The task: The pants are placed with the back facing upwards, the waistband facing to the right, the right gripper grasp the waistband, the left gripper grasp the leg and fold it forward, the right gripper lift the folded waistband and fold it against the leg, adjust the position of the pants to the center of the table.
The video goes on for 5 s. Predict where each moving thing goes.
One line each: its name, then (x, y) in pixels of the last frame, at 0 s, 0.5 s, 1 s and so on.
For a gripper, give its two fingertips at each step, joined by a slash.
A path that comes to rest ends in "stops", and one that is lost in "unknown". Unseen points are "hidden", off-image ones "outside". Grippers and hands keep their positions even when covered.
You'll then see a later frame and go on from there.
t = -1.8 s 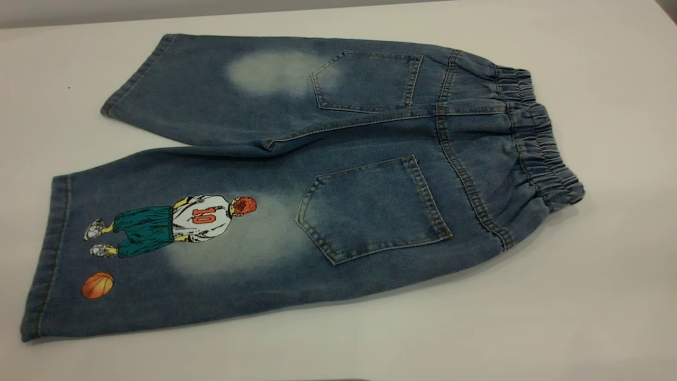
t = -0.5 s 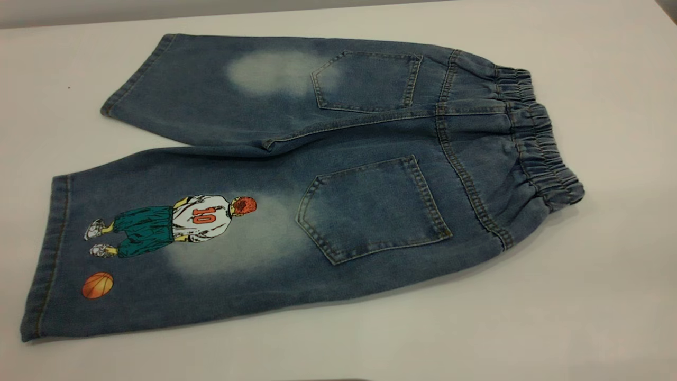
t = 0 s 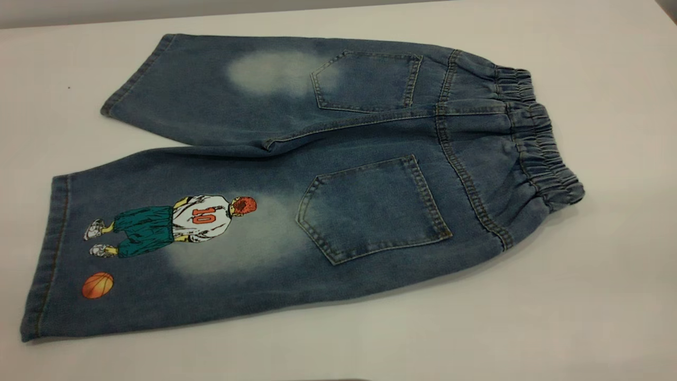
robot's left gripper: outside outside outside outside/(25, 75) outside/(25, 73) outside/(25, 73) outside/(26, 71) outside/(32, 123) outside outside/(39, 301) (21, 332)/(66, 327)
robot's right gripper: outside outside outside (569, 154)/(618, 179) (527, 167)/(568, 189) (515, 194)/(555, 216) (514, 187)/(546, 205) (521, 197)/(524, 199) stops

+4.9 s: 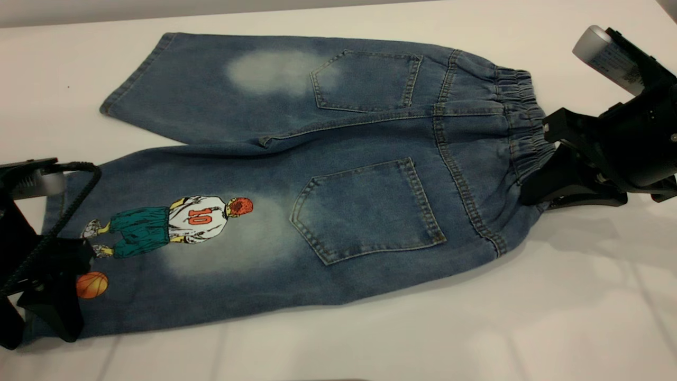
blue denim pants: (296, 182) (301, 173) (310, 144) (320, 110) (329, 85) (336, 85) (340, 79) (339, 80) (337, 81) (325, 83) (307, 84)
robot's left gripper: (20, 332)/(66, 327) (48, 302)/(53, 302) (35, 81)/(39, 81) (80, 25)/(84, 25) (119, 6)/(122, 6) outside outside outside/(217, 11) (228, 66)/(262, 76) (231, 80)/(264, 90) (234, 89)/(267, 99)
robot's right gripper: (517, 196)/(519, 197) (517, 191)/(519, 192) (544, 88)/(547, 90) (522, 70)/(524, 71) (515, 49)/(517, 50) (511, 29)/(540, 39) outside/(545, 7) (513, 80)/(550, 93) (522, 69)/(560, 76) (492, 88)/(525, 98) (469, 71)/(490, 84)

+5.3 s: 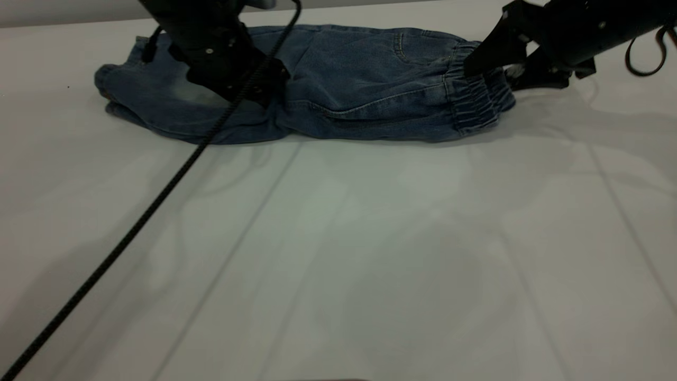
blue denim pants: (304, 84) (307, 85) (327, 84) (364, 74) (339, 77) (318, 80) (305, 82) (288, 84) (279, 89) stops
robot's left gripper: (249, 88)/(282, 99) (263, 89)/(295, 100) (252, 56)/(285, 69) (198, 46)/(231, 60) (207, 77)/(239, 89) (197, 73)/(231, 85) outside outside outside (242, 31)/(254, 55) (271, 94)/(288, 115)
robot's right gripper: (463, 72)/(482, 85) (464, 87)/(467, 89) (549, 13)/(552, 14) outside outside outside outside (239, 15)/(246, 17) (270, 6)/(310, 26) (398, 5)/(430, 21) (398, 2)/(430, 19)

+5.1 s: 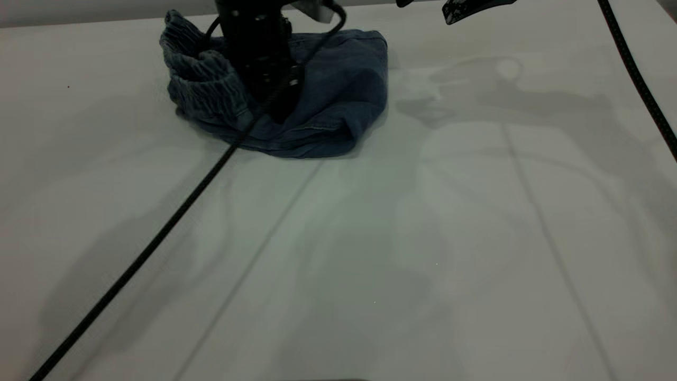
blue denim pants: (279, 90) (302, 89) stops
robot's left gripper: (274, 94)/(294, 113) (306, 86)/(335, 101) (295, 3)/(328, 20) outside outside outside outside outside outside outside outside
robot's right gripper: (399, 3)/(431, 19) outside/(438, 15) outside outside outside outside outside outside outside outside outside

